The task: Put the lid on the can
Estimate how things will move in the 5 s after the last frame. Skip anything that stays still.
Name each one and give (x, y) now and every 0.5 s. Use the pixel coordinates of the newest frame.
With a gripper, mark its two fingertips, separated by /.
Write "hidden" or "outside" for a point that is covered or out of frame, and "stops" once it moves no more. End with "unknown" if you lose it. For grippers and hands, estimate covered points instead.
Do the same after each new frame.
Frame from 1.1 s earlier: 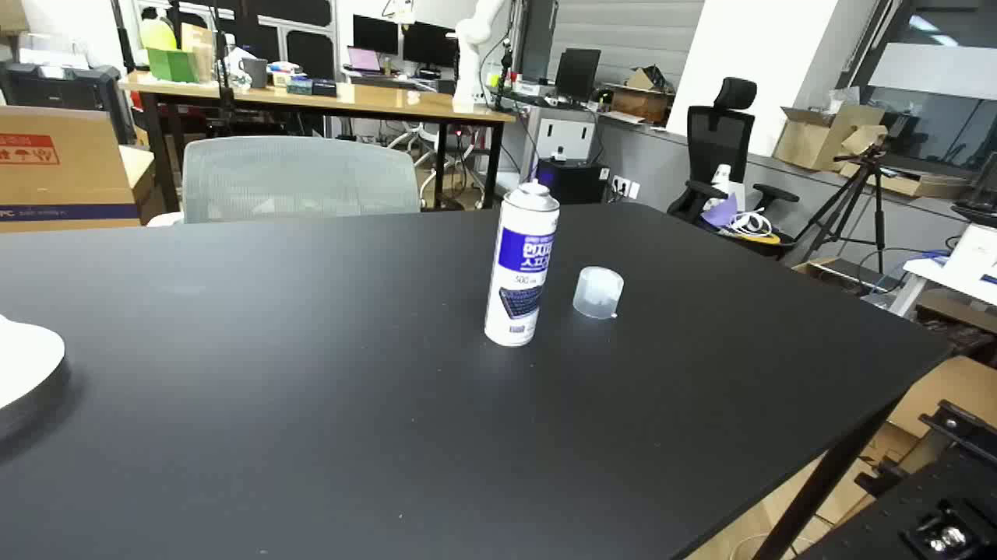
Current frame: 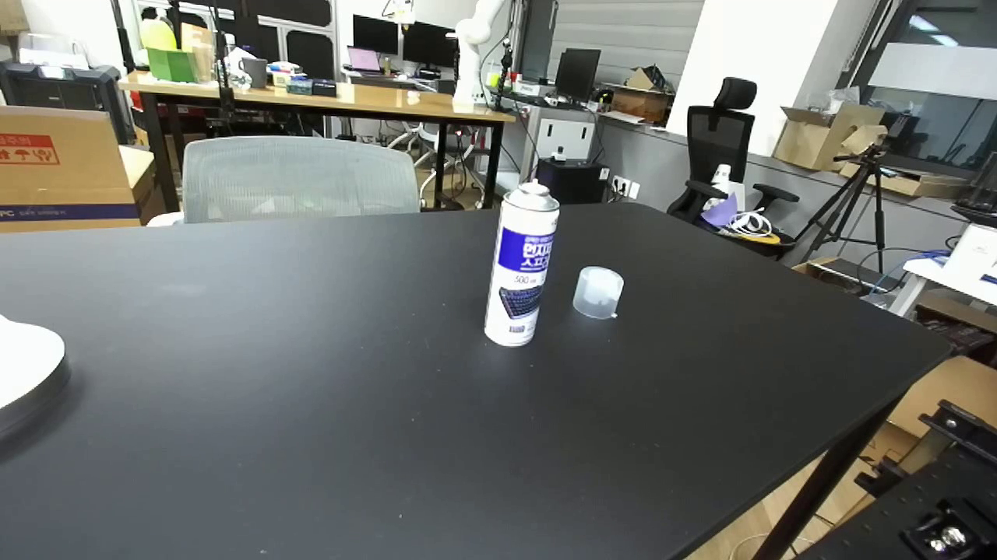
translucent plastic lid: (598, 292) (598, 292) (598, 292) (598, 292) (598, 292) (598, 292) (598, 292) (599, 292) (601, 278) (591, 239) (568, 180)
gripper: outside (784, 73)/(758, 73) (729, 176)/(711, 191) (724, 192)/(705, 207) (695, 246)/(669, 260) (668, 277)/(637, 292) (637, 276)/(602, 290) (616, 274)/(585, 287) (605, 278)/(581, 287) (620, 220)/(593, 224) (611, 132)/(582, 130)

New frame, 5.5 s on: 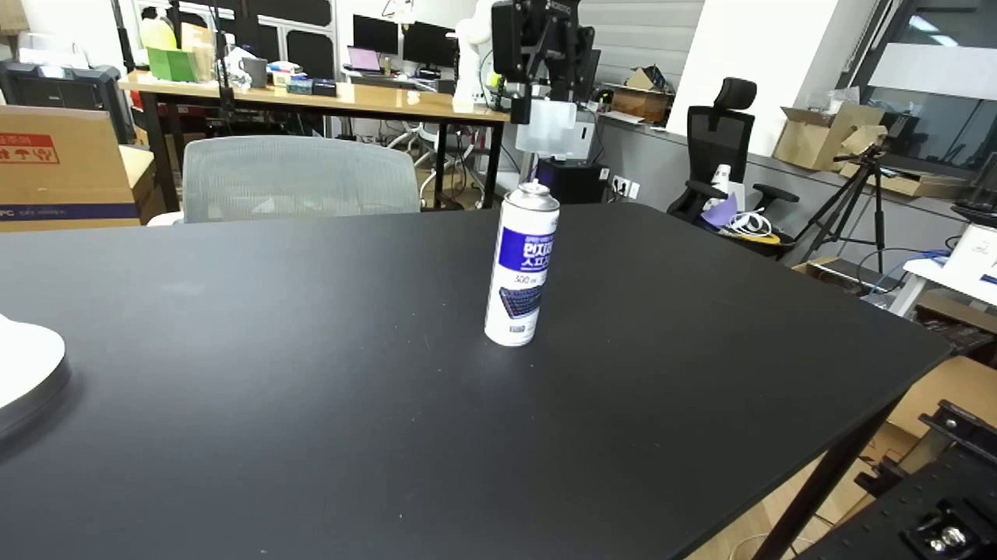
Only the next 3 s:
translucent plastic lid: (547, 126) (542, 137) (537, 147) (533, 158) (534, 168) (535, 176) (539, 179)
gripper: (552, 125)/(520, 124) (535, 134)/(502, 134) (536, 146)/(503, 148) (541, 152)/(507, 156) (543, 165)/(510, 172) (549, 167)/(512, 175) (565, 172)/(517, 182)

